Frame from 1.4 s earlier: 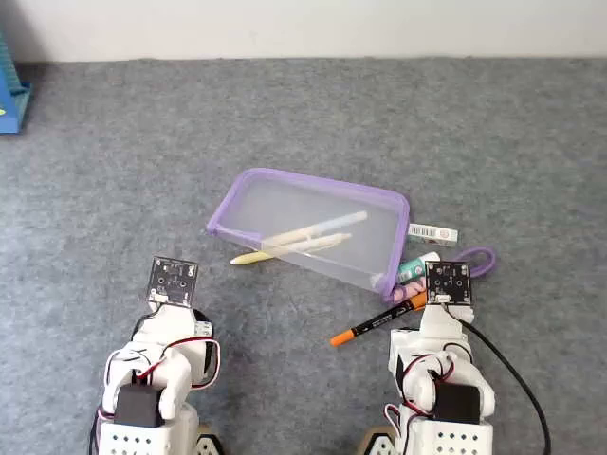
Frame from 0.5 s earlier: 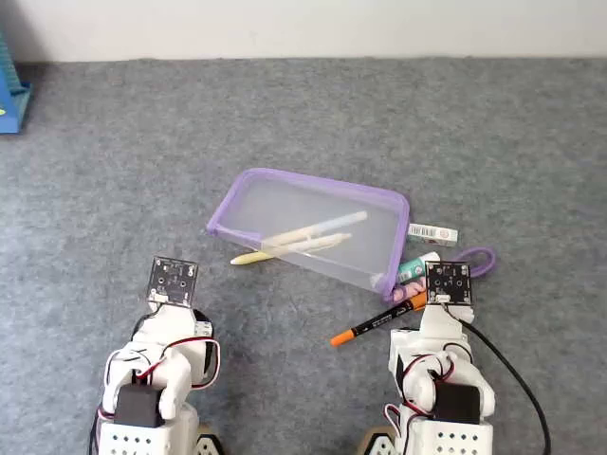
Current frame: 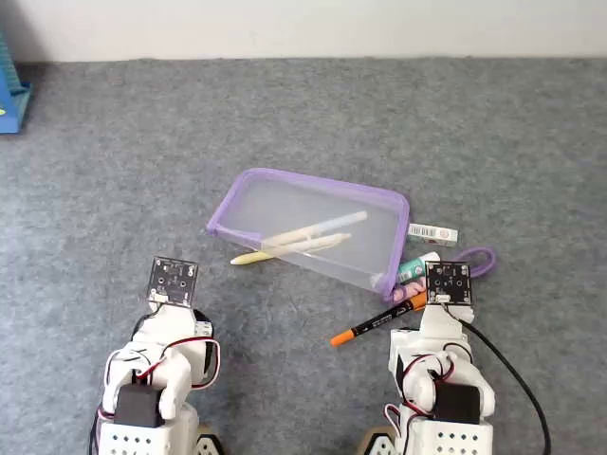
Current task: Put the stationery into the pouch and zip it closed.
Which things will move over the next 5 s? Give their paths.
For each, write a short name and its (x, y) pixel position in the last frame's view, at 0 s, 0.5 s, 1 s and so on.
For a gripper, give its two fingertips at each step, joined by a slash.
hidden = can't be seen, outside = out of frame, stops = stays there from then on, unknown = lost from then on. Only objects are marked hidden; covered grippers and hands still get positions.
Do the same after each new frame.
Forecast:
purple mesh zipper pouch: (313, 228) (313, 228) (313, 228) (313, 228) (313, 228) (313, 228) (313, 228) (313, 228) (291, 216) (281, 210) (275, 209)
right gripper: (420, 330)/(430, 330) (410, 331)/(420, 330) (401, 331)/(410, 330) (391, 332)/(400, 330) (412, 320)/(421, 320) (432, 309)/(442, 310) (434, 291)/(443, 291) (422, 261)/(433, 261) (371, 243)/(382, 240) (368, 252)/(385, 240) (372, 266)/(399, 245)

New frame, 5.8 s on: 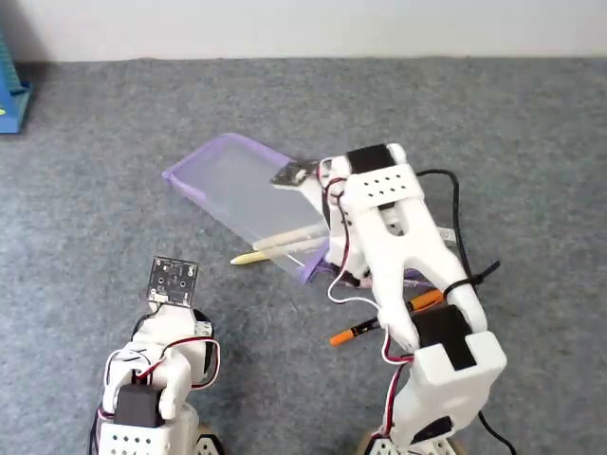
purple mesh zipper pouch: (258, 204) (258, 204) (259, 203) (260, 203) (260, 202) (258, 201) (263, 205) (260, 221) stops
left gripper: (188, 311)/(196, 311) (188, 311)/(196, 311) (188, 311)/(196, 311) (188, 311)/(196, 311) (188, 311)/(196, 311) (188, 311)/(196, 311) (188, 311)/(196, 311) (187, 305)/(195, 305) (173, 282)/(203, 286) (199, 279)/(245, 290) (232, 270)/(277, 288)
right gripper: (349, 276)/(387, 245) (347, 286)/(385, 256) (350, 292)/(378, 269) (354, 297)/(369, 282) (349, 285)/(359, 274) (338, 262)/(348, 253) (329, 247)/(340, 239) (306, 258)/(316, 249) (301, 257)/(311, 248) (302, 256)/(312, 248) (293, 262)/(303, 254)

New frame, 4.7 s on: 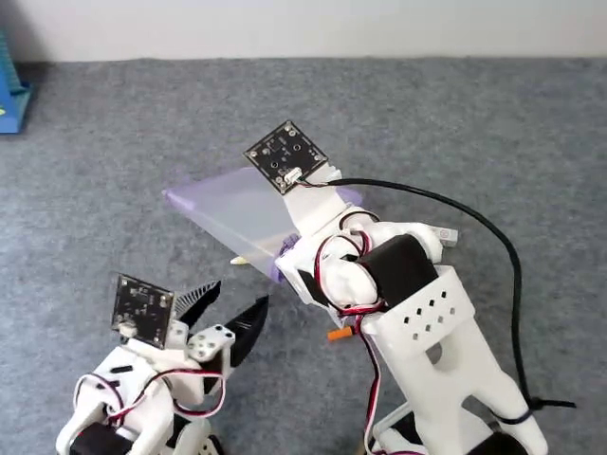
purple mesh zipper pouch: (260, 218) (256, 219) (263, 219) (271, 220) (263, 221) (284, 227) (270, 226) (236, 243) (201, 260) (192, 262) (186, 253)
left gripper: (221, 281)/(268, 296) (239, 264)/(283, 283) (223, 260)/(250, 271) (208, 256)/(218, 258) (183, 258)/(190, 259) (198, 266)/(252, 275) (203, 250)/(211, 255) (167, 265)/(176, 268) (131, 280)/(141, 281) (127, 279)/(136, 280) (121, 256)/(131, 256)
right gripper: (303, 256)/(313, 247) (286, 266)/(297, 258) (297, 263)/(307, 255) (307, 260)/(318, 252) (360, 239)/(369, 228) (353, 249)/(361, 239) (351, 249)/(359, 239) (332, 249)/(343, 238) (314, 249)/(327, 236) (369, 235)/(395, 228) (401, 219)/(433, 212)

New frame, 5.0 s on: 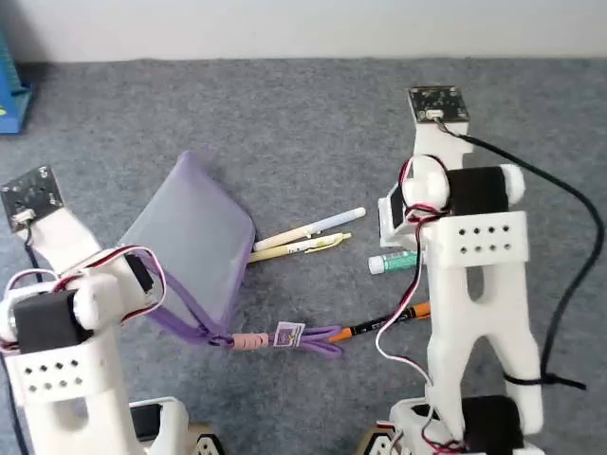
purple mesh zipper pouch: (186, 253) (187, 251) (191, 238) (194, 230) (194, 229) (194, 229) (203, 236) (212, 242) (217, 246) (222, 249) (212, 237)
left gripper: (121, 256)/(131, 256) (120, 251)/(130, 251) (126, 234)/(134, 232) (130, 224)/(138, 221) (130, 223)/(138, 220) (130, 223)/(138, 220) (136, 241)/(160, 242) (141, 260)/(183, 264) (154, 269)/(172, 271) (155, 263)/(165, 264) (145, 256)/(153, 255)
right gripper: (401, 219)/(433, 212) (374, 241)/(406, 230) (321, 291)/(349, 271) (261, 319)/(290, 296) (228, 332)/(251, 309) (244, 293)/(255, 282) (264, 265)/(279, 251) (285, 238)/(303, 220) (292, 234)/(309, 216) (313, 233)/(335, 215) (382, 234)/(433, 225)

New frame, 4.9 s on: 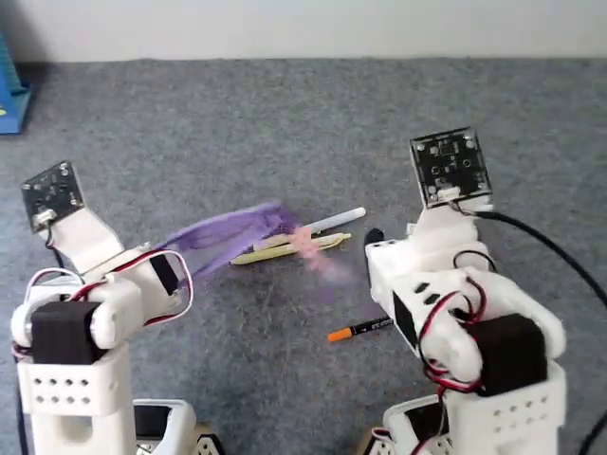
purple mesh zipper pouch: (218, 240) (185, 227) (184, 227) (184, 227) (184, 227) (184, 227) (184, 227) (184, 227) (184, 229) (185, 233) (186, 235)
eraser with barcode sleeve: (432, 234) (432, 234) hidden hidden hidden hidden hidden (300, 224) (204, 200) (181, 215) (168, 229)
left gripper: (149, 257)/(157, 256) (128, 254)/(136, 251) stops
right gripper: (374, 230)/(427, 220) (414, 249)/(459, 246) (410, 237)/(446, 218) (410, 238)/(444, 217) (424, 244)/(440, 225) (425, 231)/(441, 213) (396, 235)/(413, 218) (289, 232)/(310, 214) (186, 204)/(211, 185) (164, 220)/(187, 199) (187, 236)/(210, 213)

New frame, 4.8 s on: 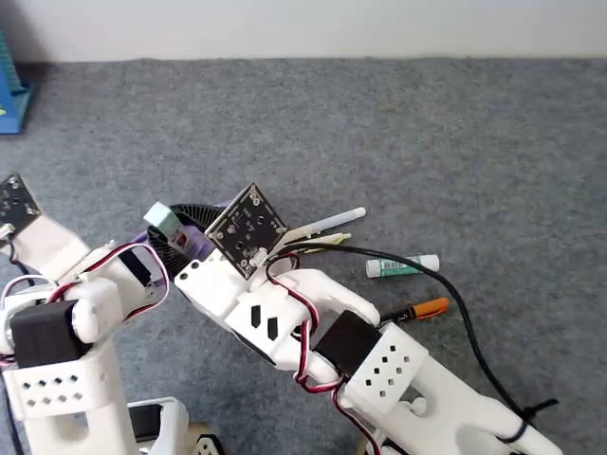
eraser with barcode sleeve: (168, 225) (169, 235) (171, 244) (172, 250) (172, 250) (172, 250) (172, 250) (172, 250) (172, 250) hidden hidden
green and white glue stick: (403, 266) (403, 266) (403, 266) (403, 266) hidden (397, 273) (378, 258) (278, 229) (185, 222) (170, 242) (160, 255)
right gripper: (151, 229)/(173, 207) (241, 245)/(267, 222) (330, 260)/(362, 238) (383, 275)/(416, 250) (381, 284)/(406, 260) (381, 274)/(398, 257) (357, 253)/(380, 237) (255, 226)/(286, 206) (176, 211)/(209, 184) (200, 212)/(229, 185) (275, 249)/(305, 227)

